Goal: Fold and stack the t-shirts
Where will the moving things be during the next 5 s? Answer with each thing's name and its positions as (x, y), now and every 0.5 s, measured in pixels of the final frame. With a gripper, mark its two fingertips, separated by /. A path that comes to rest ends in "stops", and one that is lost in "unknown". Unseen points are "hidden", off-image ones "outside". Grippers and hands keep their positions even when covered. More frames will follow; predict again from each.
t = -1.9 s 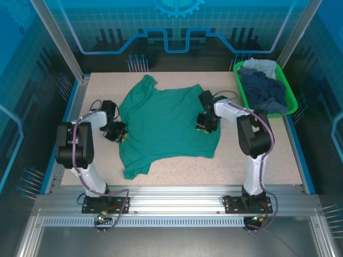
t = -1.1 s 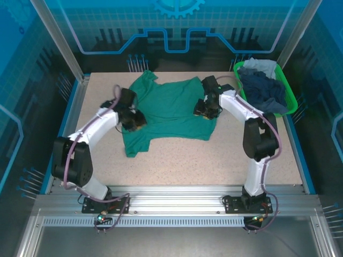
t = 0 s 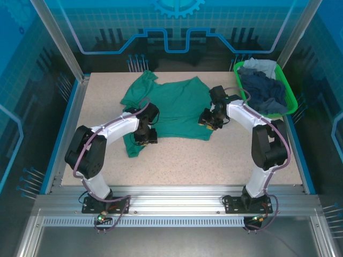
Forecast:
robot's left gripper: (141, 141)/(148, 142) (142, 144)/(148, 144) (141, 140)/(148, 139) (148, 145)/(148, 145) (160, 155)/(161, 155) (142, 137)/(146, 135) (128, 143)/(129, 142) (125, 155)/(127, 153) (130, 170)/(132, 168) (134, 168)/(138, 166) (138, 158)/(138, 158)
robot's right gripper: (203, 123)/(209, 126) (202, 123)/(209, 126) (202, 123)/(208, 126) (201, 119)/(207, 123) (209, 122)/(214, 126) (212, 129)/(217, 133) (215, 137)/(220, 139) (181, 138)/(187, 138) (158, 158)/(164, 157) (164, 158)/(165, 158) (164, 158)/(165, 158)

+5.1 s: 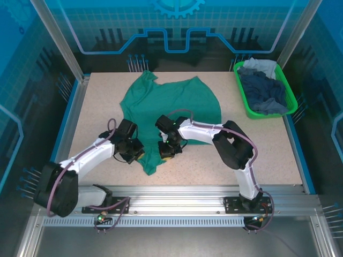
teal green t-shirt: (167, 118) (167, 118) (167, 118) (167, 118) (167, 118) (167, 120) (167, 120) (167, 120) (157, 118) (159, 119) (171, 125)
robot's left gripper: (137, 153)/(137, 153) (133, 164)/(137, 161) (142, 168)/(147, 165) (151, 167)/(153, 166) (143, 167)/(143, 167) (136, 172)/(140, 172) (128, 128)/(134, 124) (125, 104)/(128, 100) (106, 104)/(110, 99) (129, 101)/(132, 97) (146, 98)/(151, 93)
robot's right gripper: (165, 157)/(165, 157) (167, 156)/(167, 156) (172, 156)/(172, 156) (171, 156)/(172, 156) (170, 158)/(170, 158) (168, 162)/(174, 163) (191, 123)/(196, 125) (204, 106)/(208, 108) (199, 106)/(204, 108) (201, 109)/(204, 111) (218, 125)/(223, 127)

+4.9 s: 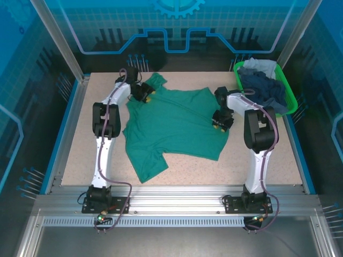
teal green t-shirt: (171, 125) (171, 125) (171, 125) (171, 125) (171, 125) (171, 126) (174, 126) (175, 123) (175, 117) stops
robot's left gripper: (146, 98)/(150, 94) (131, 113)/(136, 109) (128, 175)/(135, 172) (134, 181)/(138, 180) (136, 179)/(136, 179) (135, 177)/(135, 177) (133, 179)/(133, 179) (146, 139)/(146, 139) (143, 116)/(143, 116) (142, 110)/(142, 110) (140, 110)/(140, 110)
robot's right gripper: (220, 127)/(224, 129) (218, 112)/(224, 115) (213, 149)/(220, 153) (214, 156)/(221, 160) (215, 154)/(222, 159) (216, 157)/(221, 161) (221, 159)/(221, 159) (222, 153)/(222, 153) (222, 141)/(222, 142) (222, 137)/(222, 137) (222, 135)/(223, 135)

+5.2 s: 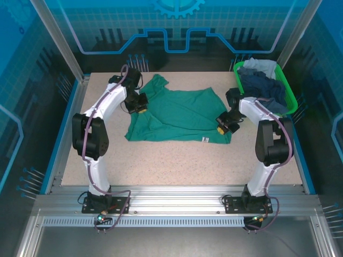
robot's left gripper: (139, 110)/(139, 110) (140, 105)/(140, 105) (139, 104)/(139, 104) (140, 102)/(140, 102) (138, 117)/(144, 112) (145, 122)/(149, 118) (153, 113)/(153, 113) (158, 108)/(158, 108) (164, 105)/(165, 104) (159, 102)/(163, 100) (160, 113)/(160, 113)
robot's right gripper: (223, 132)/(223, 132) (223, 129)/(223, 129) (219, 121)/(224, 126) (218, 123)/(224, 128) (213, 125)/(219, 130) (200, 121)/(206, 126) (202, 120)/(208, 125) (203, 120)/(209, 125) (202, 122)/(208, 127) stops

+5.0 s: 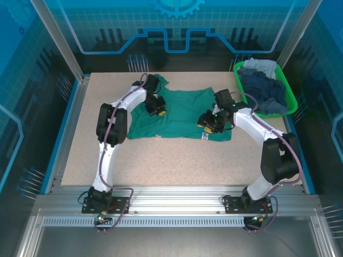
teal green t-shirt: (175, 113) (174, 116) (173, 119) (172, 122) (172, 129) (173, 136) (173, 140) stops
robot's left gripper: (160, 113)/(160, 113) (165, 110)/(169, 108) (141, 116)/(147, 112) (130, 137)/(135, 133) (120, 154)/(125, 150) (131, 114)/(138, 109) (138, 97)/(144, 92) (139, 97)/(146, 92) (141, 97)/(147, 95) (141, 98)/(141, 98) (132, 96)/(132, 96)
robot's right gripper: (201, 124)/(207, 128) (201, 123)/(207, 128) (213, 126)/(218, 130) (210, 139)/(215, 142) (212, 158)/(218, 160) (208, 123)/(214, 126) (208, 105)/(214, 108) (207, 108)/(208, 108) (208, 107)/(208, 107) (207, 107)/(208, 107) (208, 104)/(209, 104)

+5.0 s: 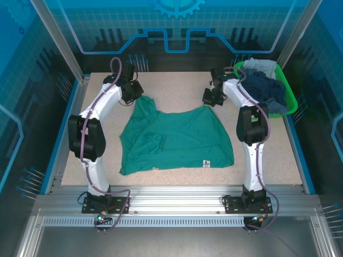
teal green t-shirt: (173, 139) (174, 143) (176, 147) stops
robot's left gripper: (132, 95)/(132, 95) (123, 117)/(123, 117) (121, 136)/(121, 136) (121, 141)/(121, 141) (118, 154)/(125, 148) (118, 136)/(124, 130) (124, 131)/(124, 131) (116, 131)/(121, 128) (147, 142)/(149, 142) (145, 152)/(150, 153) (143, 150)/(143, 151)
robot's right gripper: (208, 104)/(209, 104) (213, 112)/(213, 113) (216, 121)/(216, 121) (218, 122)/(219, 122) (220, 131)/(226, 133) (215, 123)/(221, 125) (215, 124)/(220, 126) (215, 132)/(219, 134) (183, 138)/(187, 140) (184, 130)/(189, 132) (185, 132)/(189, 133)

